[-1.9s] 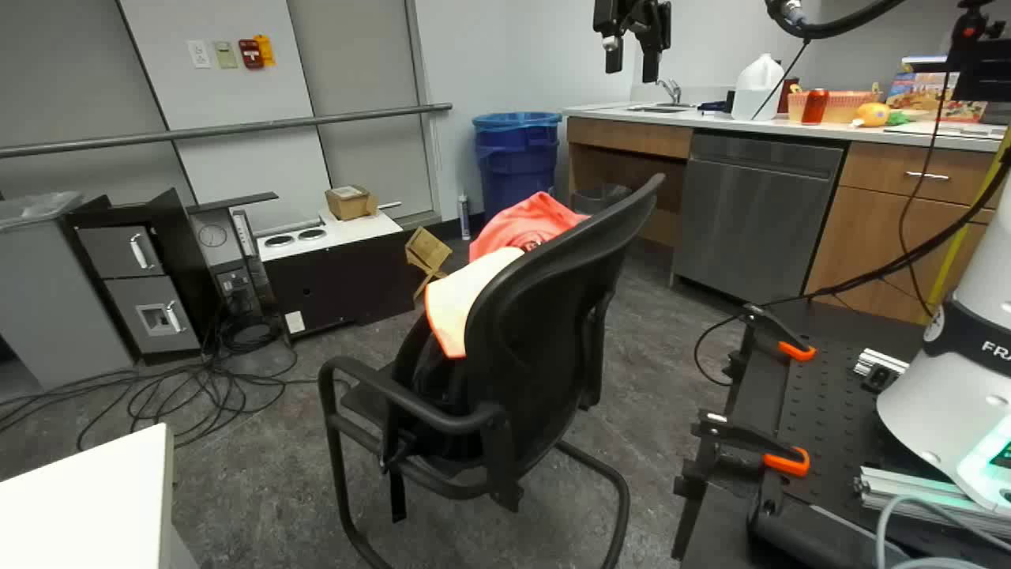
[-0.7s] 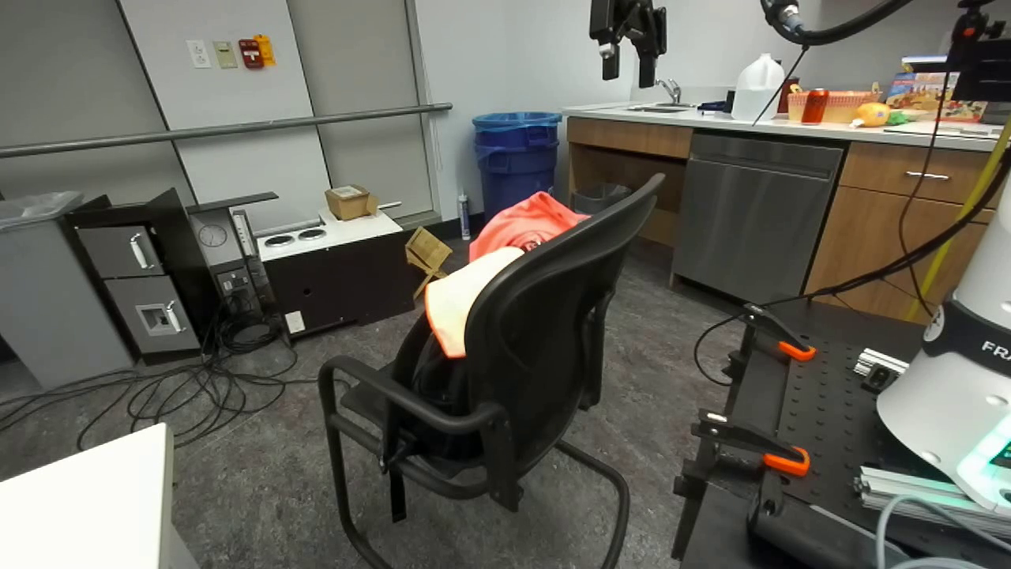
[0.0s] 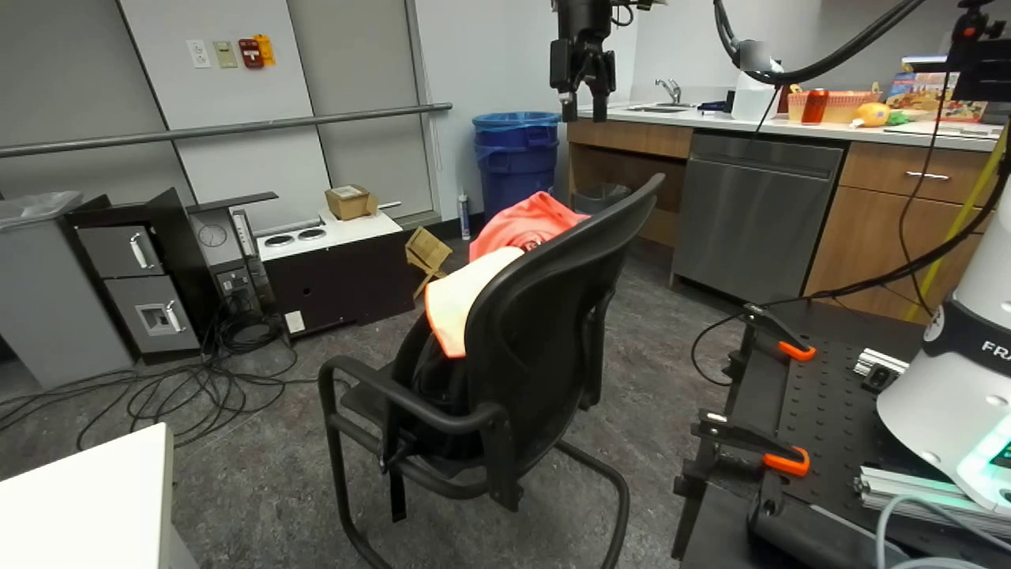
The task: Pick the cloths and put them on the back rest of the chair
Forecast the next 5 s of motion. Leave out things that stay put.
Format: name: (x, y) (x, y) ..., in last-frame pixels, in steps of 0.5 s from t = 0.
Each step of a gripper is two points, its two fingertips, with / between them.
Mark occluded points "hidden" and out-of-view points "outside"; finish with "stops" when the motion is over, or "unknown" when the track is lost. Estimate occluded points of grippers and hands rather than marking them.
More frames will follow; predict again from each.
coral pink printed shirt: (529, 236) (529, 236) (529, 236) (529, 236) (529, 236) (529, 236) (529, 236) (539, 221) (550, 196) (561, 165) (545, 151)
gripper: (600, 122)/(573, 123) (580, 138)/(557, 141) (576, 159)/(553, 165) (573, 160)/(550, 165) (556, 180)/(534, 188) (547, 208)/(527, 216) (539, 222)/(532, 224) (545, 198)/(544, 198) (562, 124)/(562, 125) (569, 60)/(568, 60) (545, 30)/(544, 30)

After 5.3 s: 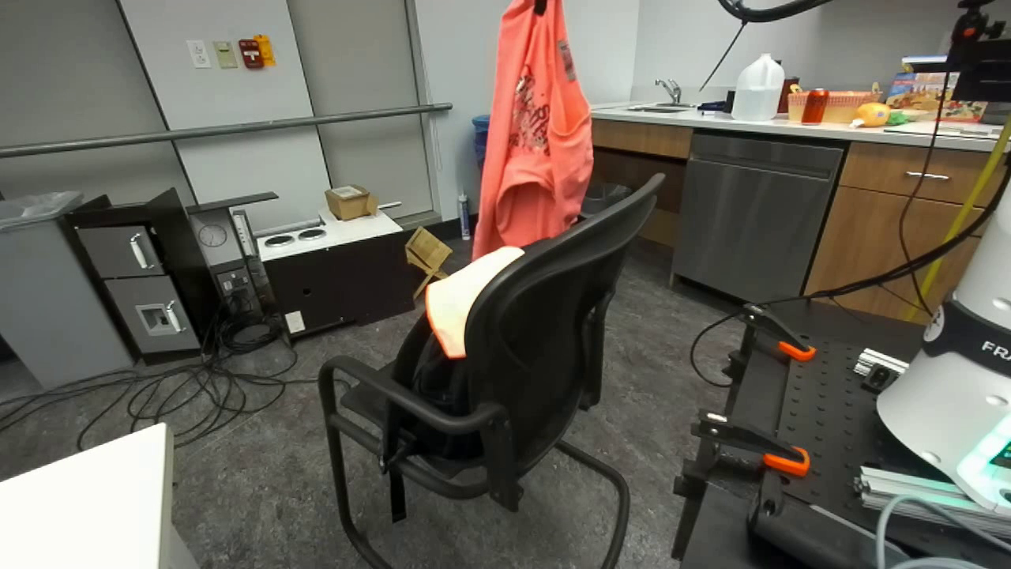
coral pink printed shirt: (534, 142) (585, 120) (626, 111) (687, 106) (682, 178) (654, 234) stops
gripper: (544, 12)/(543, 12) outside outside outside outside outside (681, 26)/(668, 30) (558, 125)/(538, 133) (514, 190)/(493, 202) (515, 224)/(492, 237) (519, 241)/(497, 254)

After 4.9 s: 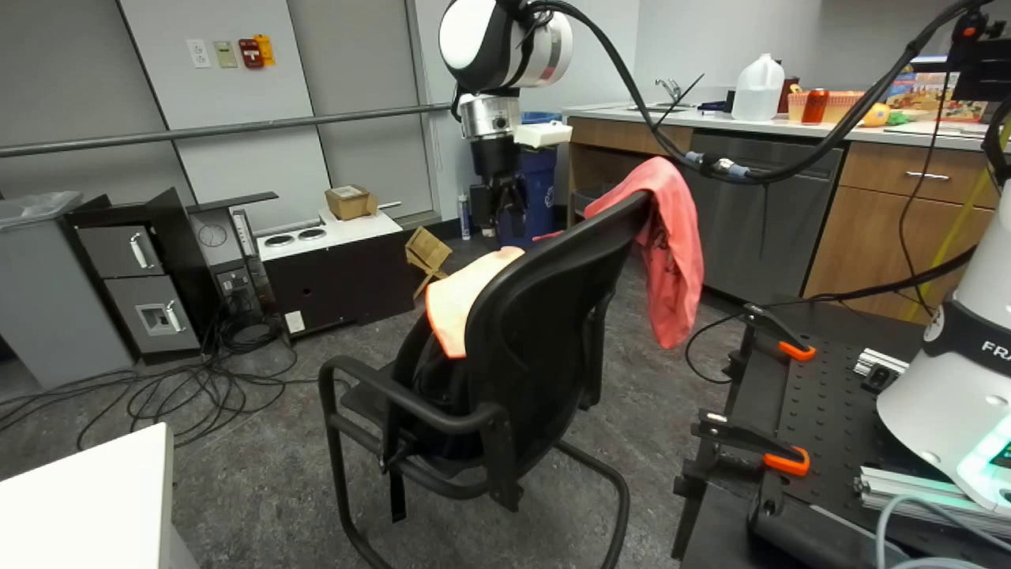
peach cloth with orange trim: (477, 296) (477, 295) (479, 291) (485, 259) (492, 228) (514, 202) (545, 180) (577, 159) (596, 163) (608, 180) (624, 189)
gripper: (520, 236)/(497, 249) (516, 254)/(498, 266) (508, 259)/(502, 263) (501, 251)/(500, 252) (498, 197)/(497, 197) (512, 127)/(511, 127) (543, 79)/(542, 79) (590, 80)/(590, 80) (612, 130)/(612, 130) (624, 177)/(624, 177) (635, 170)/(635, 169)

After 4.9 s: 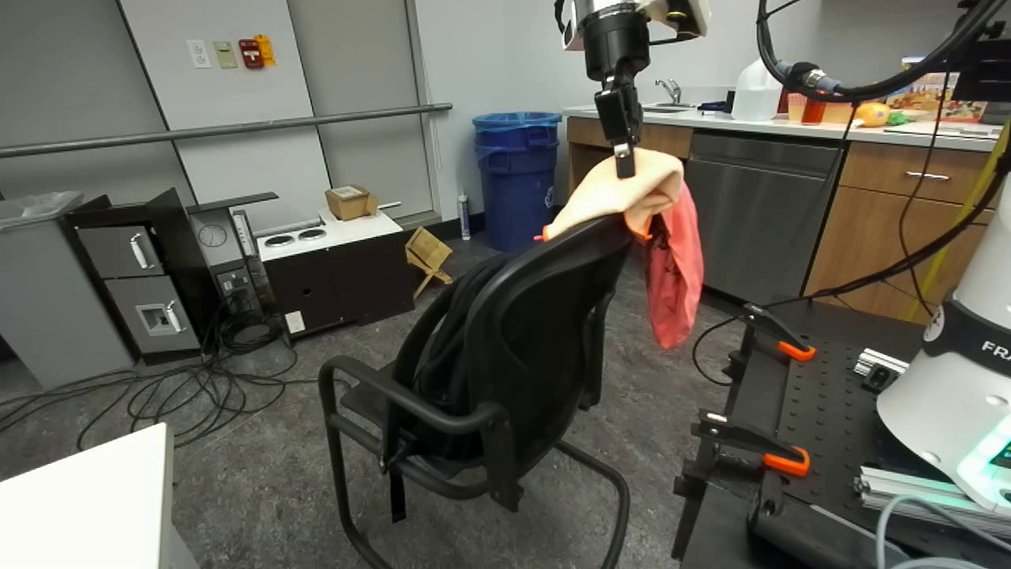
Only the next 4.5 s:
peach cloth with orange trim: (618, 193) (641, 179) (663, 166) (641, 193) (626, 216) (624, 210) stops
gripper: (627, 177)/(627, 177) (664, 134)/(664, 134) (672, 120)/(672, 119) (634, 156)/(633, 155) (601, 189)/(601, 189) (594, 190)/(588, 194) (601, 185)/(584, 196) (612, 145)/(596, 157) (675, 43)/(667, 43) outside

